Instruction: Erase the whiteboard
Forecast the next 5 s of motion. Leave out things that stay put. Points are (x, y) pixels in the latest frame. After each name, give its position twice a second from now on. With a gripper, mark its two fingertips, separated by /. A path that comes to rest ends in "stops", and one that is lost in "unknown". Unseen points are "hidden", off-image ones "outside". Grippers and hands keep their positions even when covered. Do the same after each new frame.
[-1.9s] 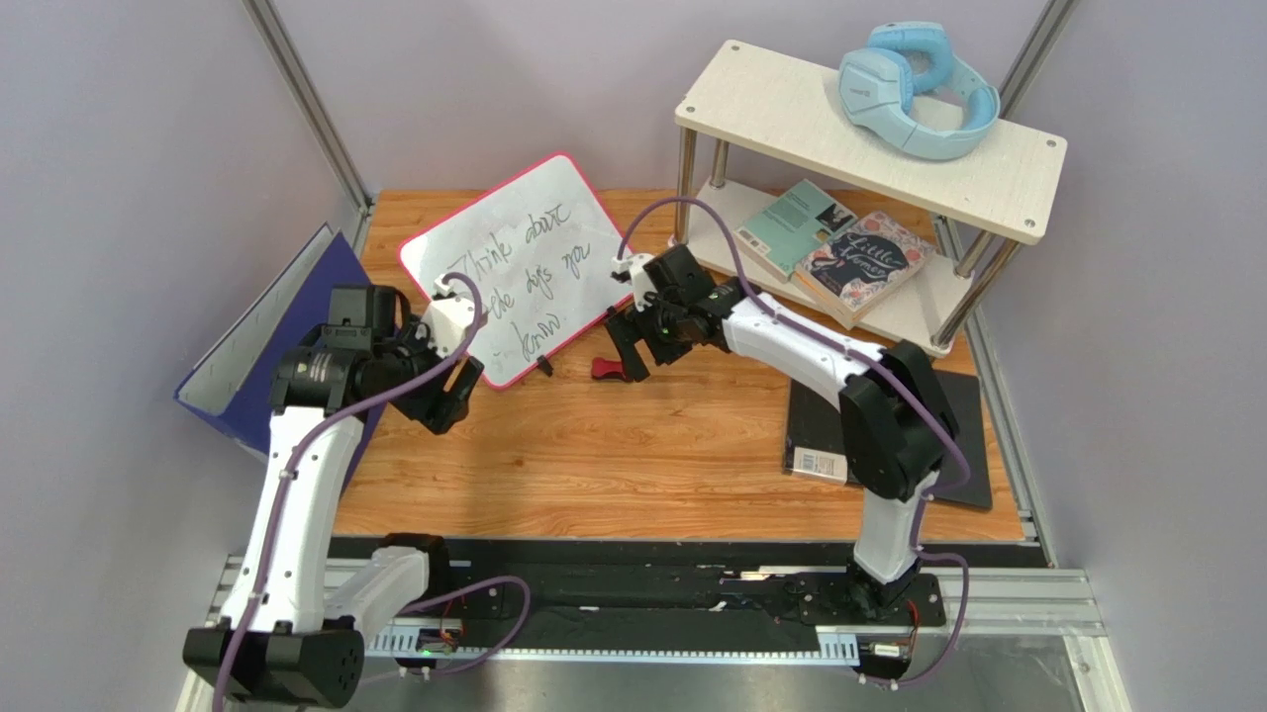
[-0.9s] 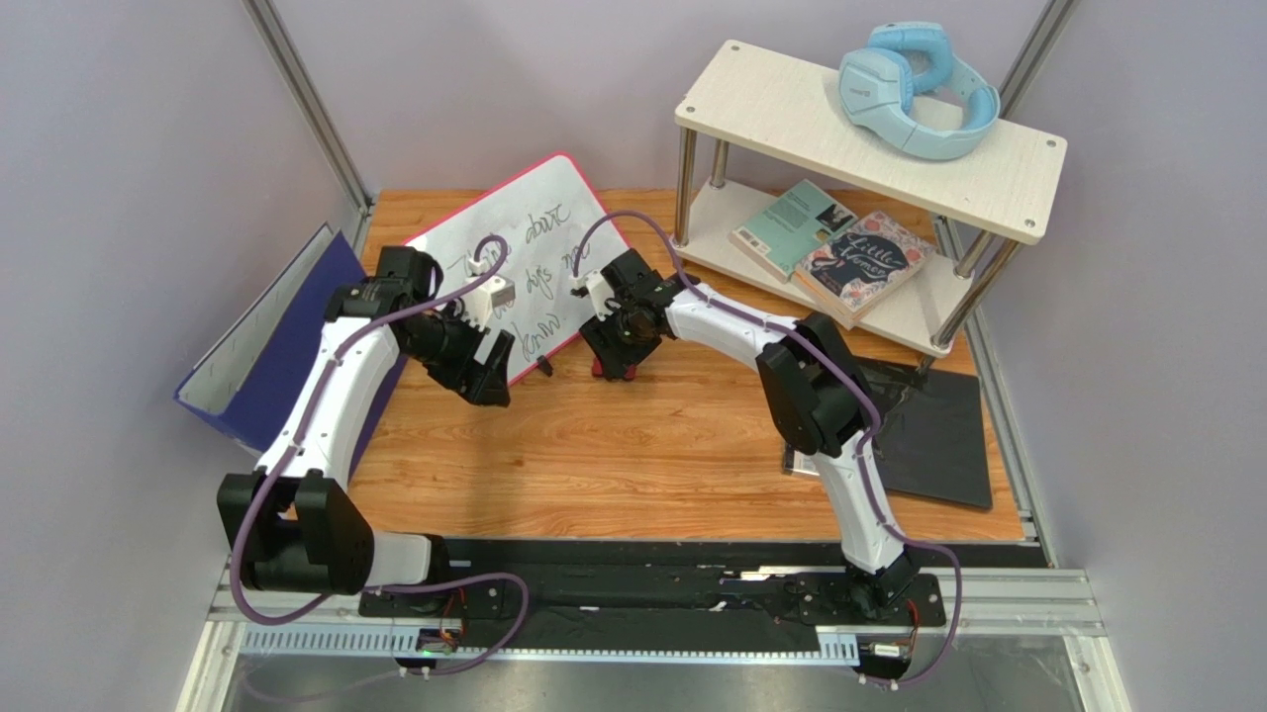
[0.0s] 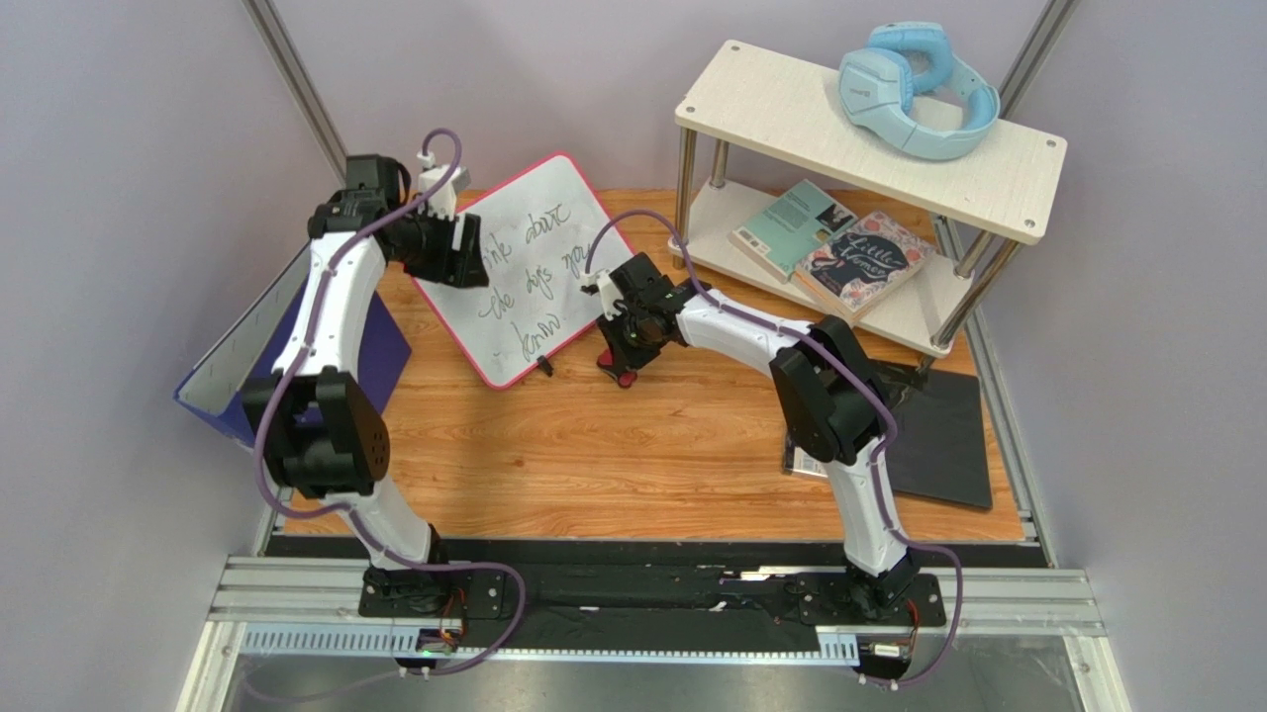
red and black eraser: (616, 368) (605, 345) (598, 320) (589, 293) (582, 279) (575, 270) (541, 279) (522, 291) (540, 281) (522, 276) (475, 294)
blue binder: (295, 356) (295, 361) (292, 367) (289, 372) (286, 380) stops
robot's left gripper: (451, 274)/(484, 281) (388, 222)/(423, 223) (415, 241)/(440, 240) (450, 244)/(450, 244) (447, 252)/(447, 252) (445, 259)/(445, 259) (444, 261)/(444, 261) (446, 257)/(446, 257) stops
robot's right gripper: (619, 370)/(621, 369) (606, 339)/(608, 337) (603, 331)/(606, 330) (589, 292)/(592, 291) (586, 289)/(589, 288) (582, 270)/(584, 269) (547, 279)/(549, 277) (518, 305)/(520, 303) (563, 284)/(565, 283) (532, 278)/(534, 277) (466, 311)/(468, 309)

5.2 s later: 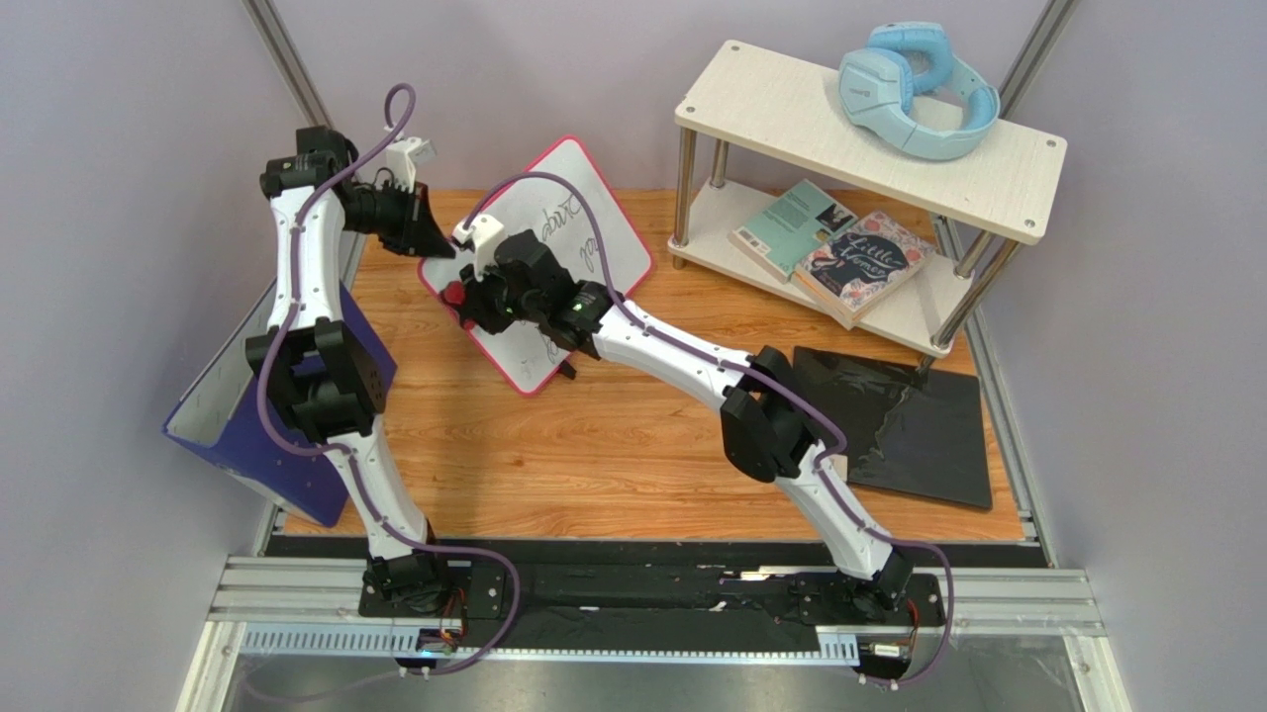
red and black eraser: (457, 303) (512, 238) (533, 234) (509, 253) (536, 223) (552, 227) (551, 255) (566, 273) (567, 274) (569, 277) (562, 259)
robot's left gripper: (454, 253)/(454, 253) (454, 254)/(454, 254) (449, 264)/(449, 264) (442, 266)/(442, 266) (447, 263)/(447, 263) (449, 265)/(449, 265) (438, 260)/(458, 270) (432, 232)/(466, 237) (459, 247)/(480, 246) (480, 257)/(480, 257) (485, 260)/(485, 260)
robot's right gripper: (470, 305)/(473, 303) (532, 234)/(534, 234) (541, 240)/(544, 239) (512, 266)/(514, 265) (555, 212)/(557, 212) (552, 227)/(554, 228) (559, 268)/(561, 268) (567, 279)/(570, 280) (568, 280)/(570, 281) (571, 279)/(573, 280) (565, 270)/(567, 270)

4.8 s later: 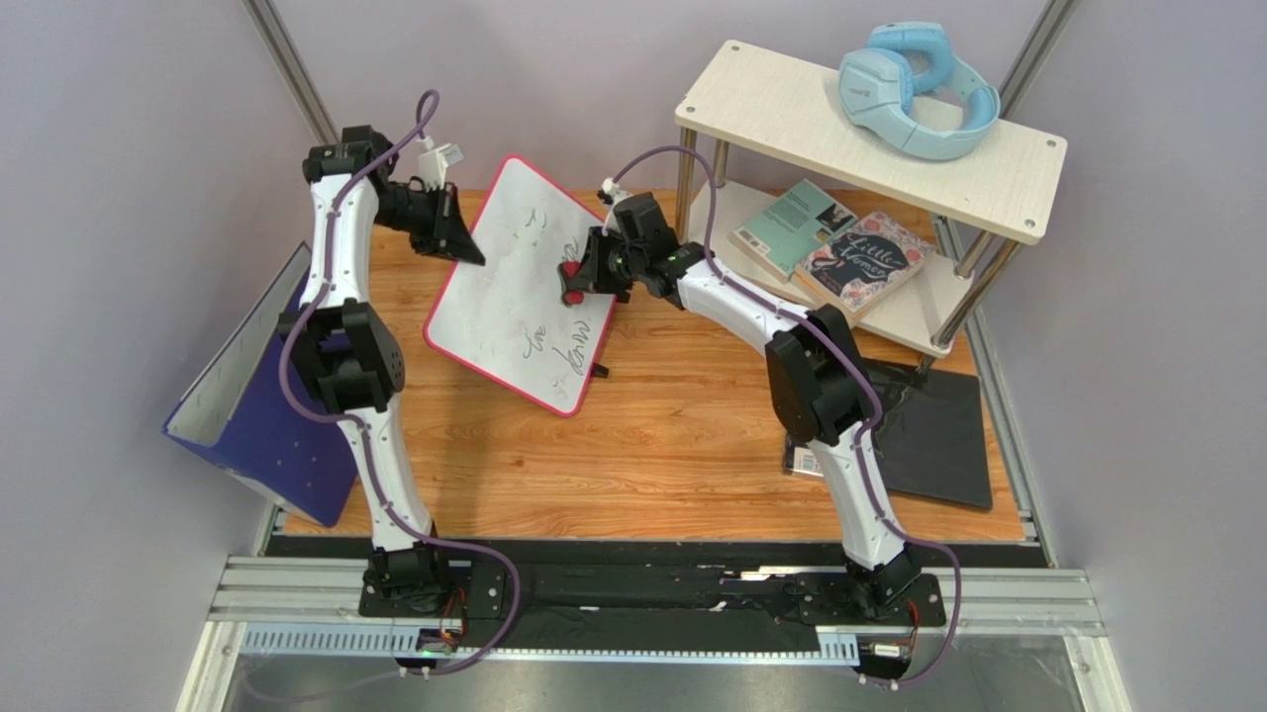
red and black eraser: (572, 283) (548, 230) (537, 227) (521, 225) (539, 219) (567, 226) (555, 233) (536, 247) (551, 268) (560, 277) (583, 278)
robot's right gripper: (572, 285)/(574, 285) (551, 232)/(553, 233) (534, 234)/(536, 234) (508, 235)/(511, 235) (557, 217)/(559, 218) (569, 235)/(571, 235) (554, 242)/(556, 242) (535, 254)/(538, 253) (553, 279)/(555, 279) (561, 284)/(563, 285) (587, 285)/(588, 285)

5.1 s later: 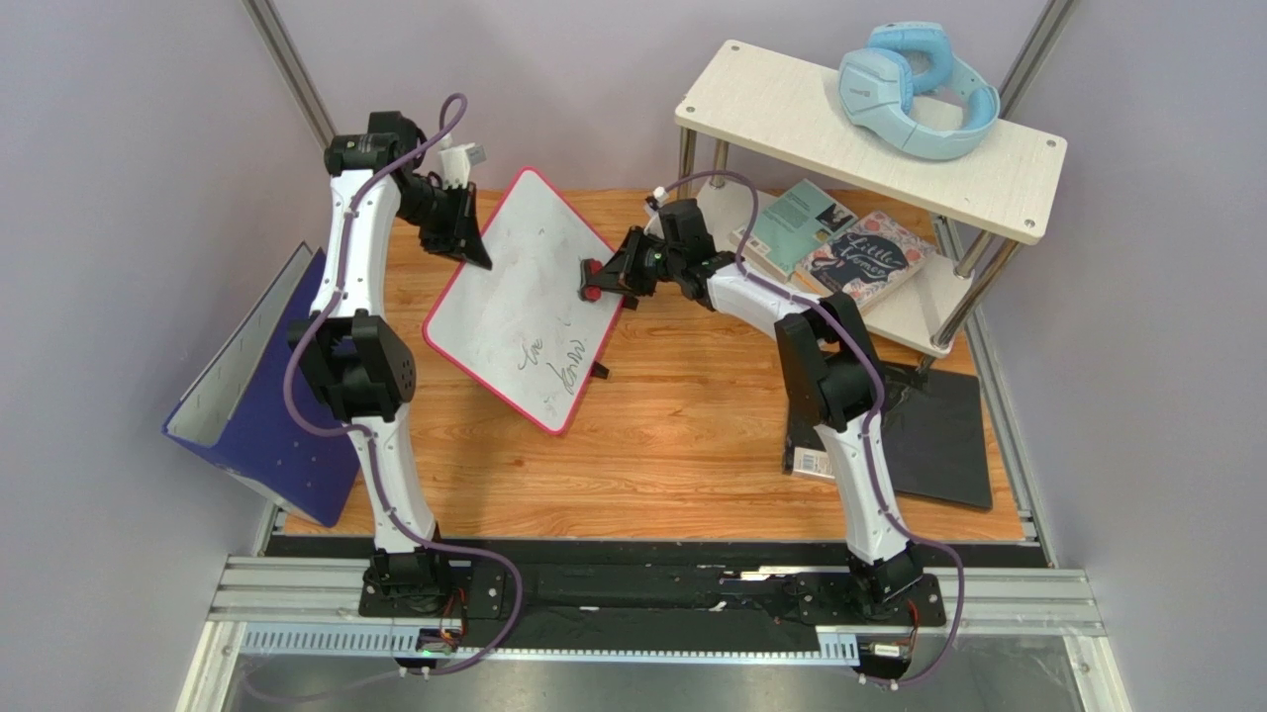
red and black eraser: (590, 279) (590, 279) (587, 275) (580, 260) (576, 256) (577, 288) (560, 331) (516, 403) (506, 428) (527, 414) (559, 373)
robot's left gripper: (489, 265)/(489, 265) (488, 265)/(488, 265) (488, 264)/(488, 264) (488, 264)/(488, 264) (488, 265)/(488, 265) (488, 266)/(488, 266) (488, 267)/(488, 267) (499, 263)/(499, 263) (505, 258)/(505, 258) stops
robot's right gripper: (593, 286)/(595, 287) (590, 284)/(592, 285) (589, 280)/(590, 281) (579, 258)/(581, 259) (577, 259)/(579, 260) (578, 292)/(580, 293) (560, 334)/(562, 335) (501, 445)/(503, 444) (521, 424)/(521, 424) (531, 424)/(531, 424) (568, 378)/(568, 378)

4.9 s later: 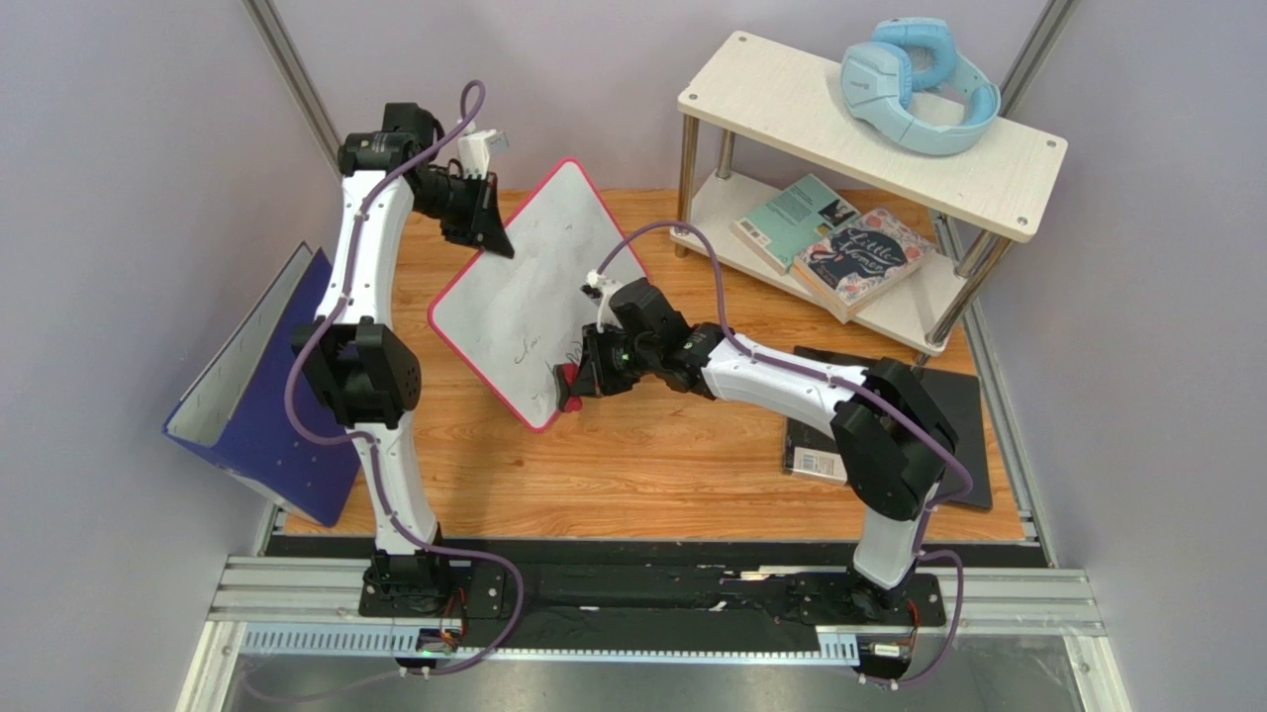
red and black eraser: (568, 386) (531, 333) (521, 332) (500, 352) (510, 357) (558, 344) (576, 335) (588, 312) (587, 312) (568, 311) (508, 327)
robot's right gripper: (571, 392)/(571, 392) (537, 336)/(537, 336) (521, 341)/(521, 340) (504, 356)/(504, 356) (508, 362)/(509, 362) (563, 348)/(563, 348) (584, 337)/(584, 337) (593, 314)/(593, 314) (588, 317)/(588, 317) (570, 317)/(570, 317) (506, 332)/(506, 332)

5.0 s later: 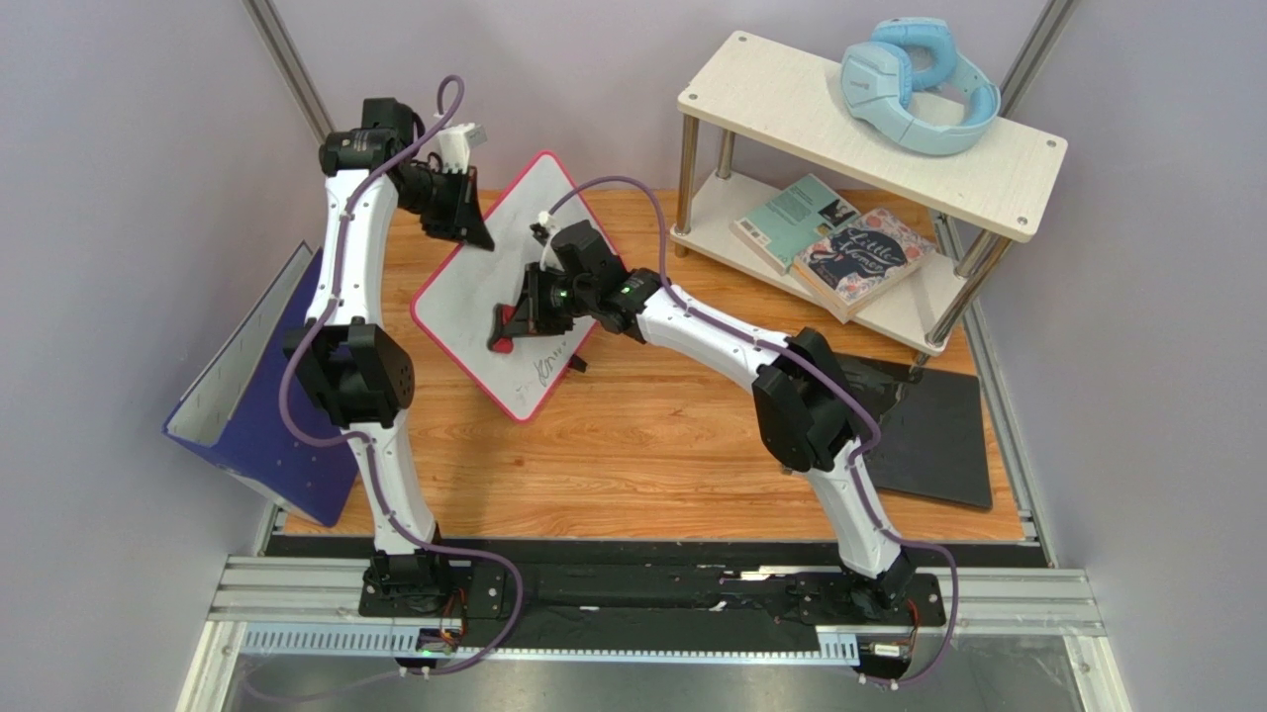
red and black eraser: (503, 328) (509, 277) (555, 182) (565, 237) (587, 299) (577, 325) (570, 336) (545, 361) (496, 424) (513, 400) (522, 367)
robot's right gripper: (503, 334)/(503, 334) (518, 278)/(518, 278) (557, 188)/(557, 188) (567, 240)/(567, 240) (590, 303)/(590, 303) (577, 333)/(577, 333) (570, 341)/(570, 341) (543, 368)/(543, 368) (501, 427)/(501, 427) (521, 400)/(521, 400) (528, 370)/(528, 370)

